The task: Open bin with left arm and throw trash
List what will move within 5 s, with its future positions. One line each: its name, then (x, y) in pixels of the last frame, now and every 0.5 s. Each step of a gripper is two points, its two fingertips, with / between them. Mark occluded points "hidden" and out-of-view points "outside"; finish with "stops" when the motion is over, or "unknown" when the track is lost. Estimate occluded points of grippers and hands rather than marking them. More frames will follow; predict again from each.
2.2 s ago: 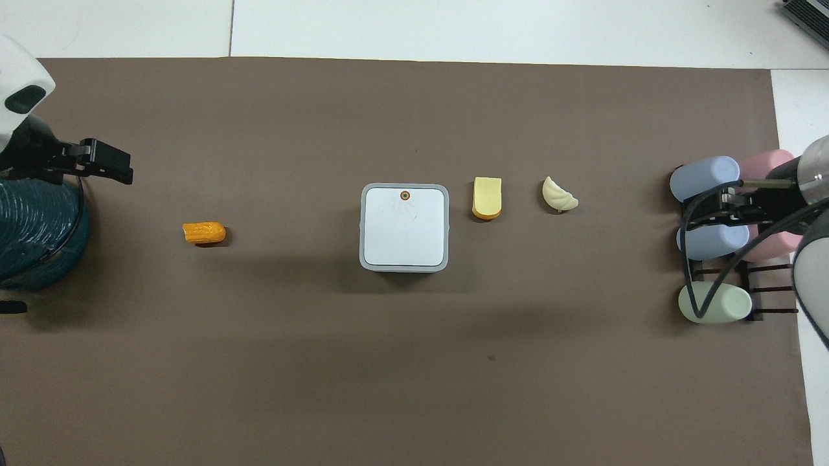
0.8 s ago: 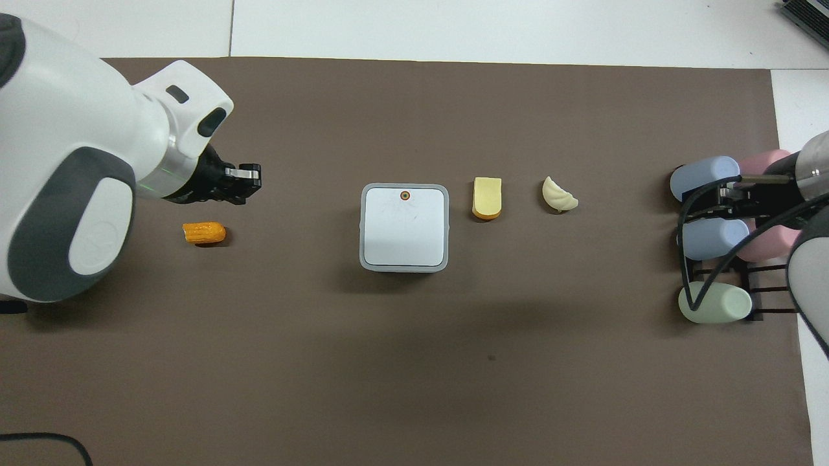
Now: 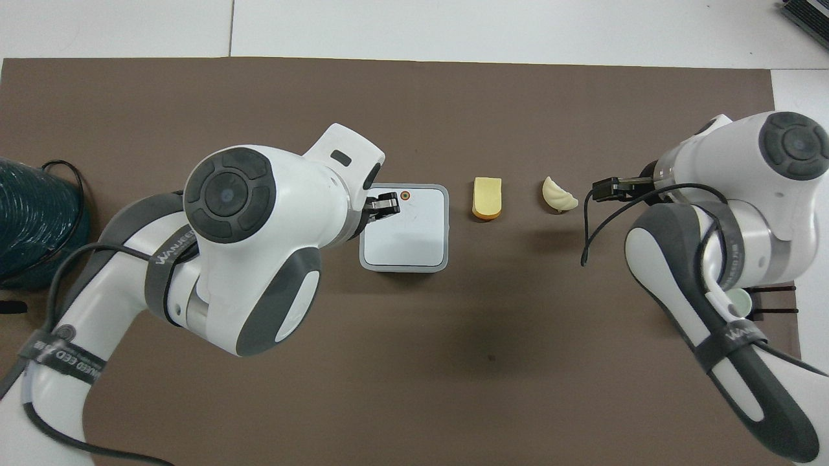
white bin lid: (404, 227) (404, 227) (404, 227) (404, 227) (404, 227) (404, 227) (404, 227) (404, 227) (404, 232) (404, 243) (404, 256)
cream dumpling: (558, 195) (558, 195) (570, 189) (586, 180) (596, 176) (600, 174) (603, 172) (605, 171) (595, 173) (570, 177) (505, 185)
robot's left gripper: (372, 212)/(371, 212) (391, 214)/(390, 214) (411, 228)/(410, 229) (421, 234)/(421, 234) (420, 234)/(419, 234) (416, 223)/(415, 224) (413, 217)/(413, 217) (413, 216)/(412, 216) (395, 199)/(395, 199) (316, 172)/(315, 173) (204, 148)/(173, 155)
robot's right gripper: (649, 195)/(599, 195) (597, 194)/(553, 198) (567, 190)/(549, 193) (581, 181)/(576, 182) (591, 177)/(586, 178) (593, 175)/(588, 176) (598, 172)/(592, 173) (600, 170)/(594, 171) (598, 170)/(592, 171) (576, 175)/(570, 176) (491, 188)/(485, 188)

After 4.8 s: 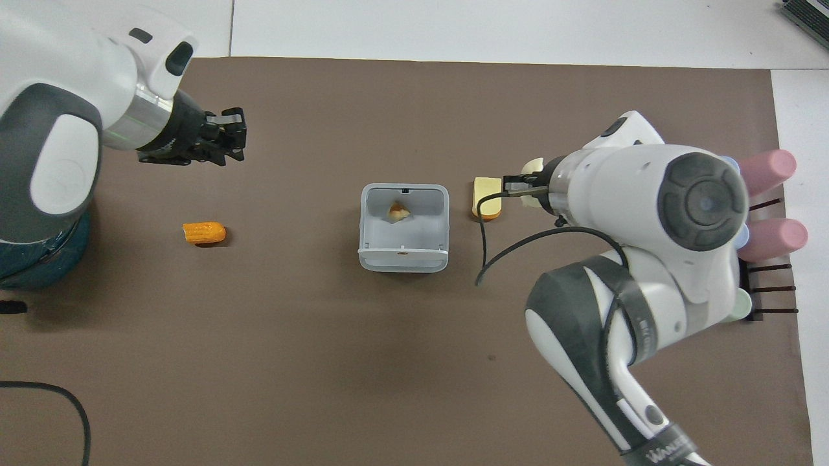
cream dumpling: (536, 181) (446, 192) hidden (399, 230) stops
orange food piece: (203, 233) (203, 233) (203, 233) (203, 233) (203, 233) (204, 233) (208, 233) (209, 233) (210, 234) (202, 208) (288, 214)
yellow food piece: (487, 198) hidden (487, 198) hidden (487, 198) (487, 198) (487, 198) (487, 201) (496, 193) (532, 183) (542, 184)
robot's left gripper: (237, 151)/(223, 156) (182, 151)/(124, 158) (189, 187)/(137, 192) (202, 211)/(152, 215) (211, 213)/(164, 216) (221, 218)/(176, 220) (234, 225)/(190, 225) (236, 228)/(191, 228) (231, 233)/(198, 233) (223, 206)/(188, 208) (304, 204)/(266, 207)
robot's right gripper: (532, 181)/(526, 181) (438, 191)/(432, 191) (420, 215)/(388, 215) (443, 201)/(388, 199) (503, 170)/(451, 167) (525, 173)/(478, 169) (515, 181)/(472, 177) (510, 191)/(474, 188) (500, 177)/(494, 177) (540, 162)/(537, 162) (548, 163)/(544, 163)

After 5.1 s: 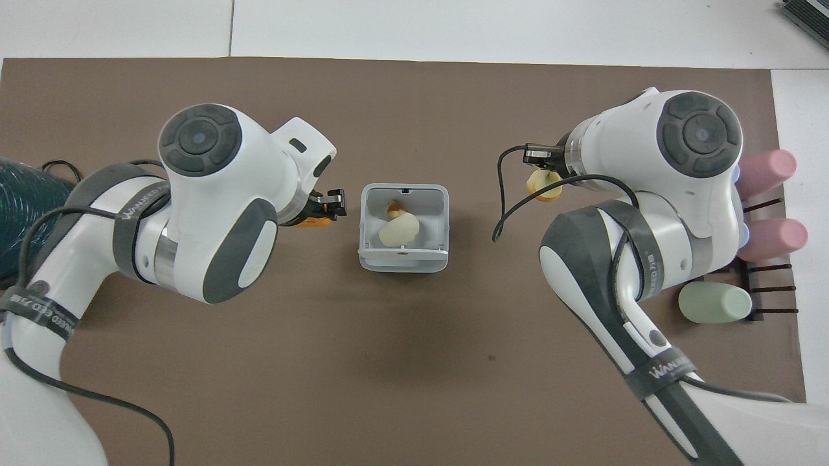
orange food piece: (310, 216) (383, 224) hidden hidden hidden hidden hidden hidden hidden hidden hidden
yellow food piece: (544, 184) (548, 184) (545, 185) (537, 187) (531, 190) (524, 193) (523, 193) (523, 193) (521, 193) (514, 195) (510, 195)
robot's left gripper: (328, 211)/(290, 214) (402, 218)/(364, 221) (426, 218)/(372, 222) (430, 209)/(376, 214) (436, 204)/(383, 209) (438, 212)/(388, 217) (451, 219)/(403, 223) (451, 208)/(402, 212) (434, 206)/(382, 207) (425, 217)/(389, 218) (433, 209)/(381, 212)
robot's right gripper: (550, 164)/(546, 163) (553, 163)/(549, 163) (552, 165)/(548, 164) (543, 167)/(539, 167) (537, 171)/(533, 170) (529, 173)/(525, 172) (529, 173)/(525, 172) (529, 173)/(525, 172) (528, 173)/(525, 172) (517, 176)/(513, 176) (517, 176)/(513, 176)

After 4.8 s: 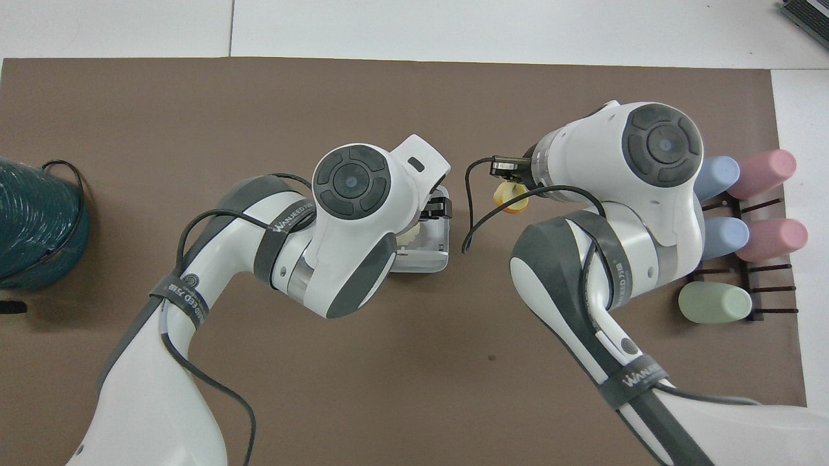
yellow food piece: (510, 195) (510, 195) (510, 195) (510, 195) (503, 195) (437, 213) (404, 225) (394, 226) (395, 236) stops
robot's left gripper: (433, 210)/(381, 213) (433, 207)/(381, 210) (435, 204)/(382, 207) (428, 199)/(375, 203) (368, 164)/(314, 176) (209, 144)/(147, 152) (132, 182)/(57, 183) (151, 179)/(80, 179) (155, 183)/(85, 183) (158, 184)/(89, 185) (149, 184)/(80, 186)
robot's right gripper: (517, 176)/(513, 176) (517, 176)/(513, 176) (517, 176)/(513, 176) (517, 176)/(513, 176) (512, 176)/(508, 175) (448, 189)/(444, 189) (417, 210)/(407, 209) (440, 211)/(393, 202) (447, 208)/(398, 198) (492, 189)/(441, 180) (641, 166)/(584, 159)

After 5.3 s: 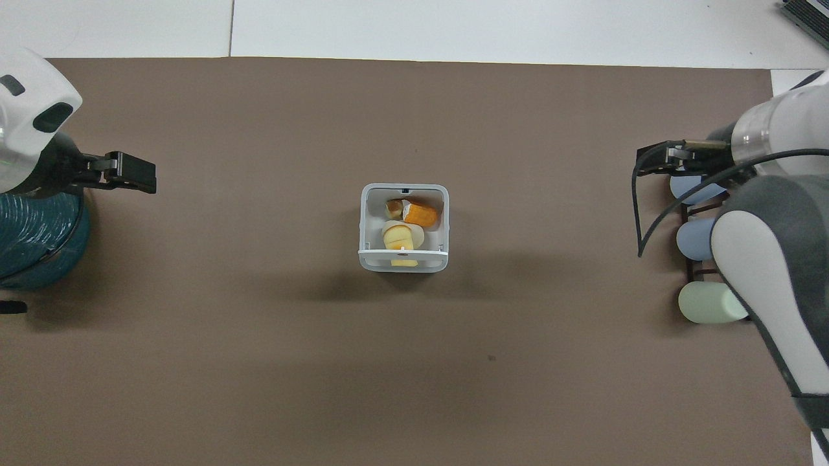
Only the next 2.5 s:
robot's right gripper: (703, 176)/(643, 169) (736, 205)/(669, 199) (745, 218)/(677, 217) stops

